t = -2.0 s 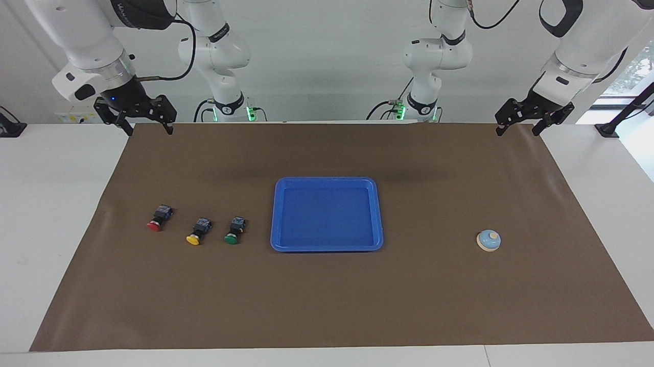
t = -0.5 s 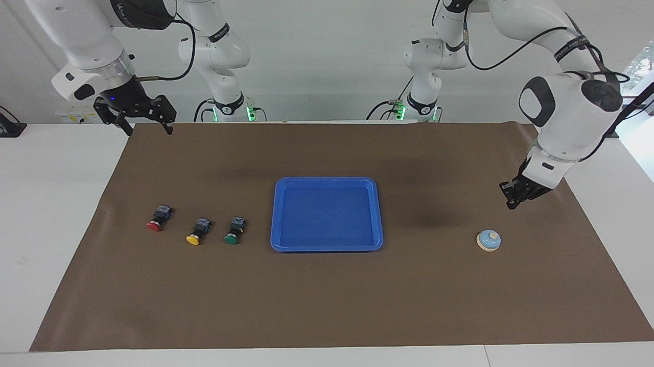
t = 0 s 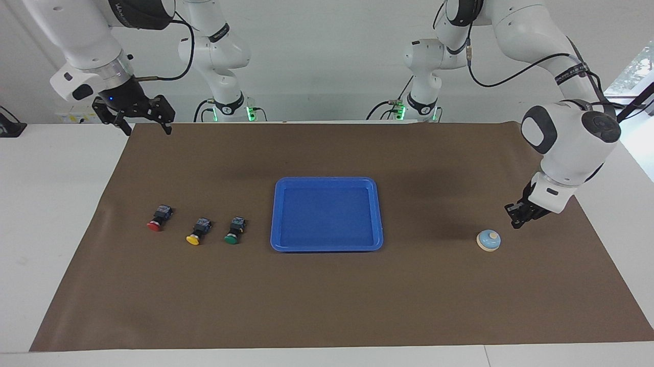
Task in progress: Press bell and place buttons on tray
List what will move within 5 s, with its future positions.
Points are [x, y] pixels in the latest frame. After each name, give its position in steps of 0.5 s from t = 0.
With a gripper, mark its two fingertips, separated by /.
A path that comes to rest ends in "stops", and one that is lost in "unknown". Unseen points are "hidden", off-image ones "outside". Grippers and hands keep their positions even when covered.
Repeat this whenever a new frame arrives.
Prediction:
robot's left gripper: [518, 228]/[518, 228] [509, 234]/[509, 234] [503, 235]/[503, 235] [502, 239]/[502, 239] [515, 206]/[521, 205] [513, 157]/[543, 154] [505, 141]/[538, 139] stops
robot's right gripper: [130, 132]/[168, 131] [130, 132]/[168, 131] [130, 132]/[168, 131] [130, 132]/[167, 131] [130, 132]/[167, 131] [146, 140]/[183, 140] [194, 175]/[227, 177] [210, 213]/[240, 215] [220, 226]/[248, 228] stops

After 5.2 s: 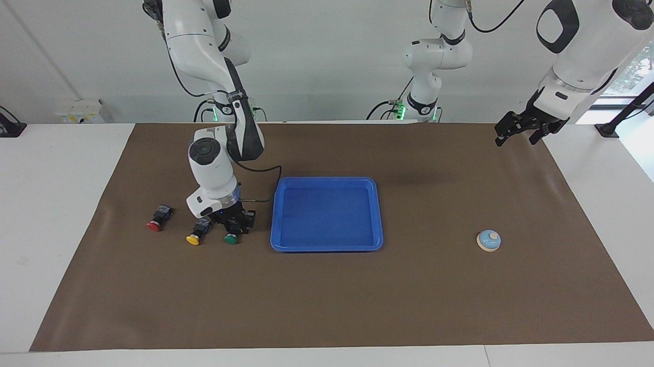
green push button: [234, 230] [258, 220] [281, 209] [299, 210] [300, 215] stops
yellow push button: [199, 231] [199, 231] [199, 231] [199, 231] [199, 231] [199, 231] [199, 231] [199, 231] [199, 232] [202, 232] [219, 226]
robot's right gripper: [229, 229]/[247, 232] [231, 230]/[243, 231] [268, 211]/[281, 212] [295, 212]/[307, 212] [294, 215]/[310, 216] [276, 207]/[305, 210] [211, 206]/[240, 214] [179, 217]/[205, 226] [188, 228]/[212, 236] [198, 231]/[209, 235] [210, 225]/[223, 228]

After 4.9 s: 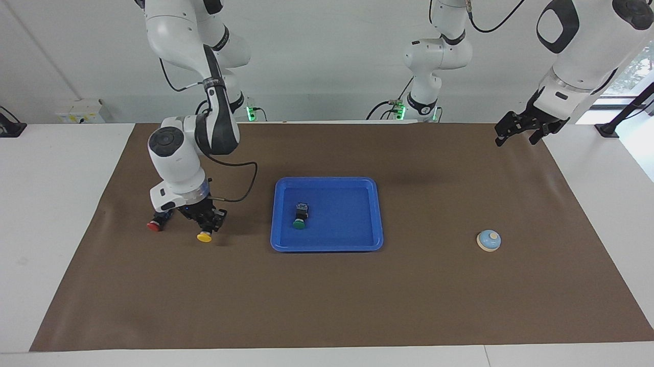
yellow push button: [207, 229] [275, 211] [316, 204] [325, 209] stops
robot's right gripper: [202, 227]/[214, 230] [272, 209]/[285, 211] [319, 206]/[332, 208] [321, 211]/[333, 212] [315, 205]/[341, 209] [291, 198]/[320, 206] [210, 198]/[239, 209] [147, 208]/[175, 216] [140, 208]/[166, 216] [146, 210]/[172, 217] [146, 213]/[170, 220]

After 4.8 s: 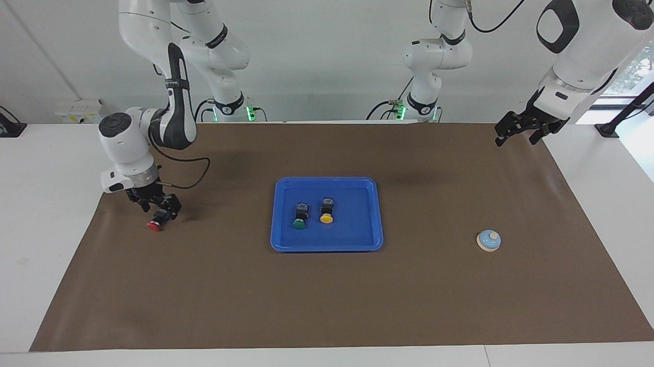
red push button: [159, 217] [159, 218] [161, 219] [189, 217] [253, 206] [317, 195] [347, 198] [351, 205] stops
robot's right gripper: [147, 212]/[172, 219] [148, 215]/[169, 221] [154, 217]/[165, 221] [176, 217]/[189, 220] [252, 207]/[265, 209] [313, 192]/[326, 194] [345, 201]/[358, 201] [346, 205]/[358, 206] [341, 201]/[367, 203] [334, 198]/[362, 201] [273, 186]/[304, 194]

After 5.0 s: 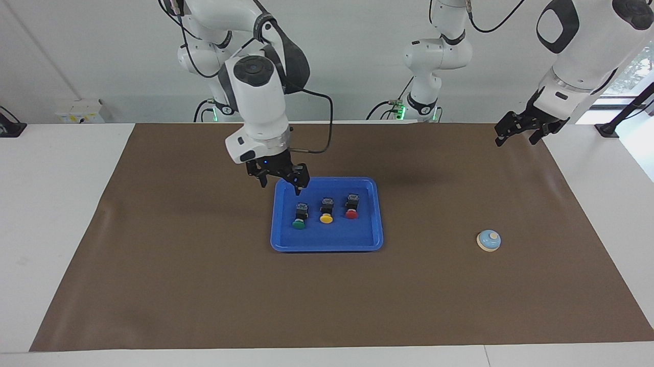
robot's left gripper: [502, 142]/[534, 140] [501, 142]/[533, 140] [508, 160]/[518, 159] [503, 208]/[504, 208] [507, 222]/[507, 222] [505, 232]/[506, 232] [505, 240]/[505, 240] [504, 243]/[504, 242] [522, 228]/[522, 228] [535, 176]/[553, 173] [522, 130]/[554, 126]
robot's right gripper: [270, 186]/[301, 193] [208, 184]/[243, 187] [166, 151]/[202, 150] [146, 125]/[182, 127] stops

